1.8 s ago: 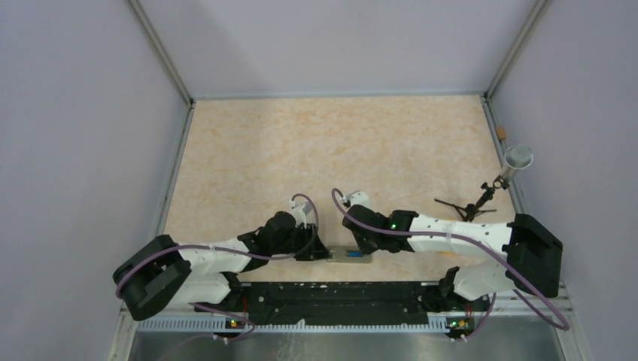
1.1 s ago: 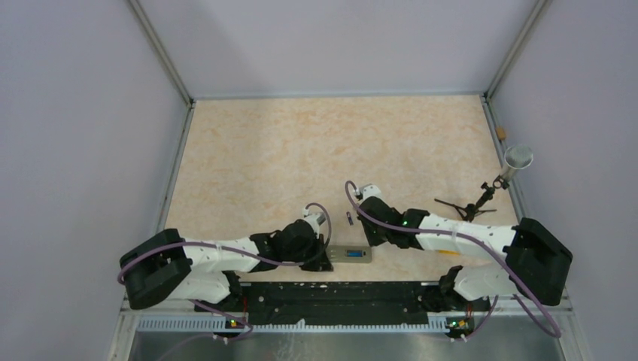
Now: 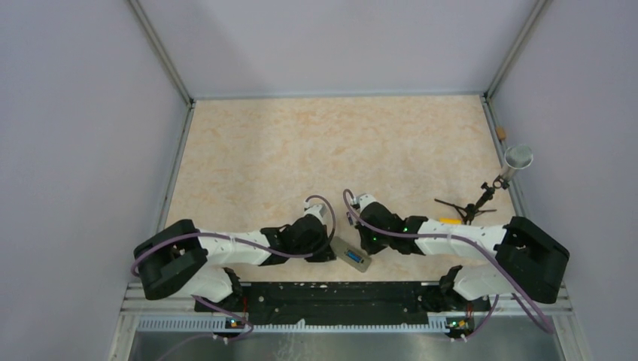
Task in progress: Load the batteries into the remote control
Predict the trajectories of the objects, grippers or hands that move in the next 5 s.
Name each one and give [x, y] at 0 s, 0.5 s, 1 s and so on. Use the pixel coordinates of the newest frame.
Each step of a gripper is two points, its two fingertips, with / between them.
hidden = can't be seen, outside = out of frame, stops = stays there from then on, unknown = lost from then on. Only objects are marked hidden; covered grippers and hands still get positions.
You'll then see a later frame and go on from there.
robot's left gripper: [335, 256]/[335, 256] [336, 247]/[336, 247] [343, 239]/[343, 239] [348, 240]/[348, 240] [341, 241]/[341, 241] [341, 249]/[341, 249] [334, 258]/[339, 258] [330, 251]/[343, 253] [338, 254]/[351, 258] [342, 254]/[354, 257] [347, 256]/[354, 258]
robot's right gripper: [362, 246]/[362, 246] [365, 253]/[365, 253] [359, 263]/[360, 263] [352, 263]/[352, 263] [351, 259]/[351, 259] [363, 255]/[363, 255] [368, 254]/[369, 254] [369, 250]/[370, 250] stops

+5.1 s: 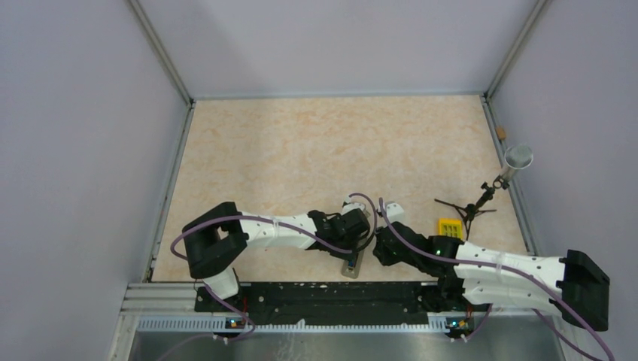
robot's left gripper: [348, 256]/[353, 257] [348, 256]/[353, 257] [348, 256]/[353, 257] [340, 249]/[350, 252] [324, 250]/[333, 253] [312, 247]/[321, 249] [304, 245]/[314, 245] [308, 245]/[317, 244] [317, 243]/[324, 243] [328, 245]/[331, 245] [329, 249]/[332, 249]
robot's right gripper: [374, 251]/[375, 251] [374, 252]/[376, 251] [374, 252]/[378, 251] [372, 254]/[377, 252] [361, 260]/[361, 260] [354, 270]/[354, 270] [339, 265]/[339, 265] [340, 258]/[341, 257] [344, 236]/[349, 233] [350, 228]/[355, 225] [346, 221]/[352, 218]

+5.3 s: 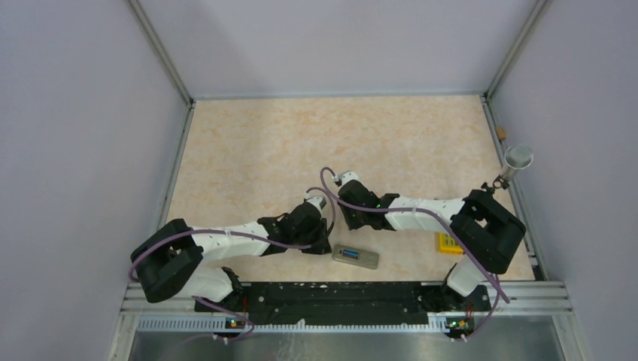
small dark battery: hidden hidden [350, 212] [349, 232] [348, 243] hidden hidden [350, 252] stops
robot's left gripper: [326, 249]/[331, 250] [321, 248]/[328, 248] [315, 246]/[324, 246] [308, 239]/[320, 239] [300, 238]/[313, 238] [298, 237]/[311, 237] [298, 237]/[311, 237] [300, 241]/[314, 241] [315, 251]/[325, 252] [327, 253]/[335, 254] [337, 259]/[344, 260]
robot's right gripper: [347, 221]/[352, 218] [349, 221]/[350, 221] [353, 217]/[354, 217] [354, 239]/[354, 238] [356, 248]/[356, 248] [354, 256]/[354, 255] [352, 258]/[353, 254] [348, 251]/[350, 244] [355, 242]/[360, 237] [360, 247]/[366, 244] [359, 252]/[365, 249]

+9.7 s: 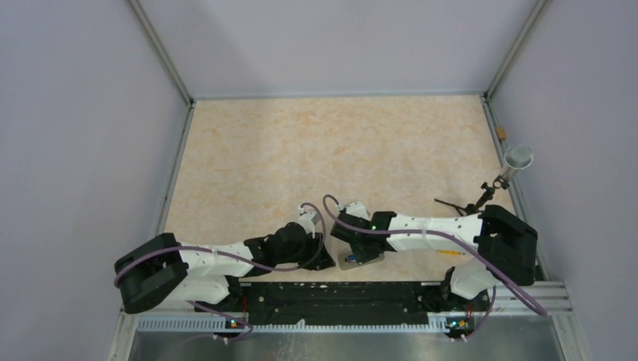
gray remote control: [361, 258] [361, 258] [361, 257] [361, 255] [361, 255] [361, 255] [361, 255] [361, 255] [359, 254] [351, 250] [345, 250]
robot's left gripper: [330, 262]/[335, 263] [329, 262]/[334, 263] [329, 263]/[333, 264] [327, 262]/[332, 263] [327, 260]/[332, 261] [330, 259]/[335, 260] [333, 254]/[336, 254] [339, 247]/[339, 247] [341, 252]/[341, 252] [337, 257]/[337, 257] [324, 256]/[324, 256]
robot's right gripper: [363, 256]/[363, 256] [360, 253]/[360, 253] [359, 251]/[360, 251] [356, 244]/[357, 243] [357, 253]/[357, 253] [357, 253]/[357, 253] [363, 237]/[363, 237] [380, 251]/[380, 251] [375, 254]/[376, 254] [358, 247]/[358, 247] [359, 237]/[359, 237]

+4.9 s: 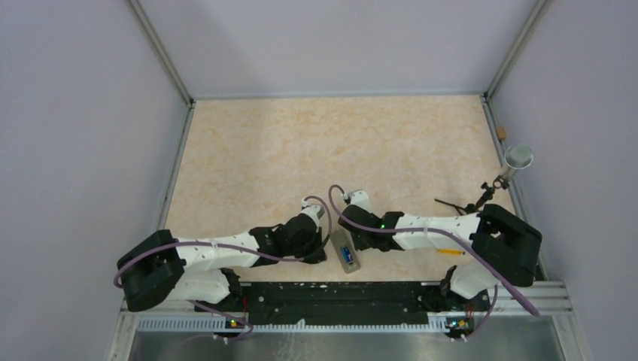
gray battery cover: hidden hidden [361, 210] [362, 211] [366, 210] [370, 212] [375, 221] [375, 231] [373, 238] stops
robot's left gripper: [326, 257]/[326, 257] [317, 247]/[317, 247] [313, 249]/[314, 249] [313, 249]/[314, 249] [314, 250]/[315, 250] [315, 252]/[316, 252] [317, 252]/[318, 252] stops
robot's right gripper: [357, 240]/[358, 240] [357, 213]/[357, 213] [347, 208]/[347, 208] [349, 206]/[349, 206] [359, 199]/[359, 199] [367, 200]/[368, 200] [379, 209]/[379, 209] [382, 223]/[383, 223] [379, 235]/[379, 235] [383, 239]/[385, 238] [372, 239]/[381, 236]

